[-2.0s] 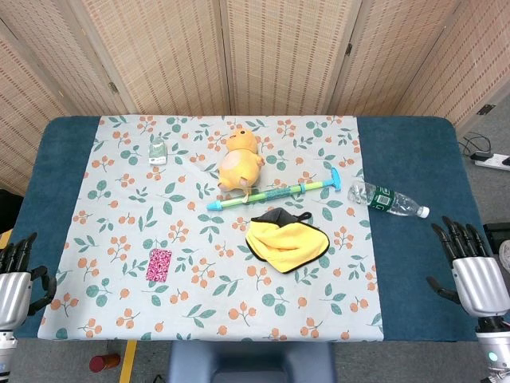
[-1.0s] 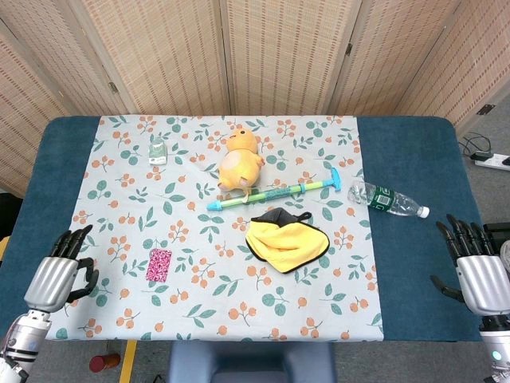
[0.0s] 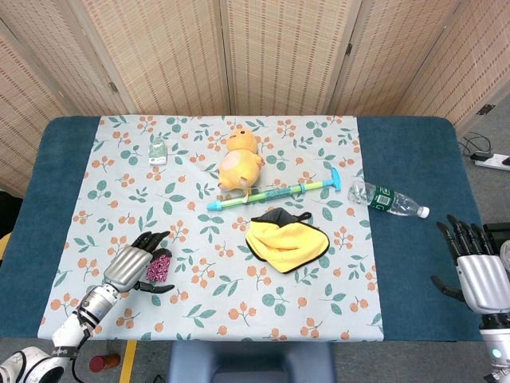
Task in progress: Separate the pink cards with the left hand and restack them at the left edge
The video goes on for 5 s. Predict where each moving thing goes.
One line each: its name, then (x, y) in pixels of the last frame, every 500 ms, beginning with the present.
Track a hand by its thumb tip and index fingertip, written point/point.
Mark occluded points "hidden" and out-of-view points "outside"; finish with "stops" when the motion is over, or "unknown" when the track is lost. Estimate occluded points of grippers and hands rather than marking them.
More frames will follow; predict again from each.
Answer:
pink patterned card: (159, 265) (159, 265) (159, 265) (139, 264) (135, 264) (144, 264) (145, 264) (134, 265) (128, 265) (115, 266) (102, 268)
pink patterned card: (159, 265) (159, 265) (159, 265) (148, 264) (146, 264) (148, 264) (147, 264) (135, 265) (132, 265) (126, 266) (125, 266)
left robot hand: (175, 286)/(171, 255) (175, 293)/(171, 265) (173, 294)/(168, 267) (149, 288)/(140, 264) (151, 288)/(142, 261) (162, 289)/(153, 263) (162, 289)/(153, 263) (153, 288)/(143, 263) (146, 288)/(136, 264) (134, 287)/(123, 264) (123, 286)/(111, 265)

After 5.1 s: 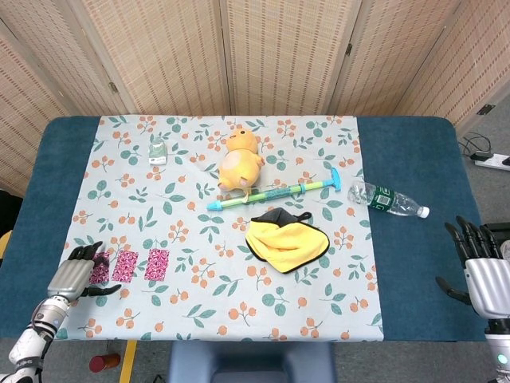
pink patterned card: (157, 265) (157, 265) (157, 265) (157, 265) (157, 265) (155, 265) (143, 264) (107, 266) (97, 267) stops
left robot hand: (121, 286)/(108, 265) (130, 282)/(120, 255) (144, 283)/(145, 248) (152, 283)/(156, 247) (155, 283)/(158, 248) (153, 281)/(155, 248) (141, 280)/(142, 249) (106, 282)/(104, 251) (95, 284)/(95, 252) (95, 285)/(96, 252) (96, 284)/(97, 247)

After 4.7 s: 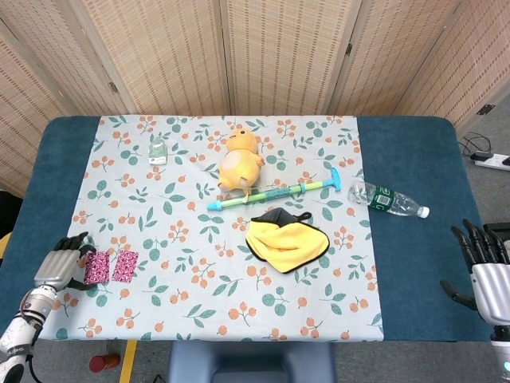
pink patterned card: (125, 266) (125, 266) (125, 266) (125, 266) (125, 266) (125, 266) (125, 266) (119, 263) (105, 264) (98, 266) (98, 267)
left robot hand: (95, 285)/(96, 251) (97, 284)/(97, 244) (113, 284)/(120, 244) (120, 285)/(130, 247) (123, 286)/(130, 250) (123, 286)/(131, 251) (123, 284)/(131, 251) (117, 280)/(123, 247) (103, 281)/(107, 248) (97, 284)/(99, 250) (98, 285)/(100, 248)
right robot hand: (441, 281)/(452, 227) (442, 281)/(453, 227) (444, 282)/(456, 229) (444, 282)/(456, 229) (444, 283)/(457, 229) (446, 284)/(459, 230) (448, 284)/(460, 231) (448, 282)/(461, 229) (448, 279)/(462, 225) stops

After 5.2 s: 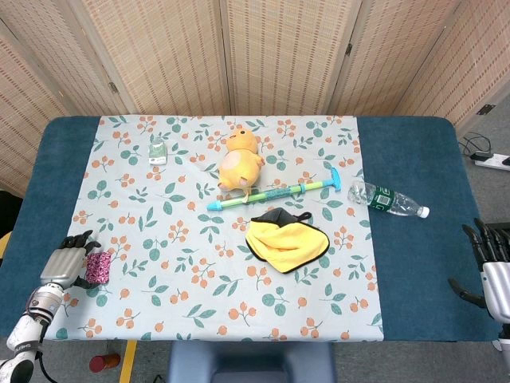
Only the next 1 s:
left robot hand: (98, 285)/(100, 246) (88, 260)/(77, 220) (88, 278)/(76, 239)
right robot hand: (449, 278)/(462, 225) (449, 277)/(466, 223) (433, 282)/(445, 228)

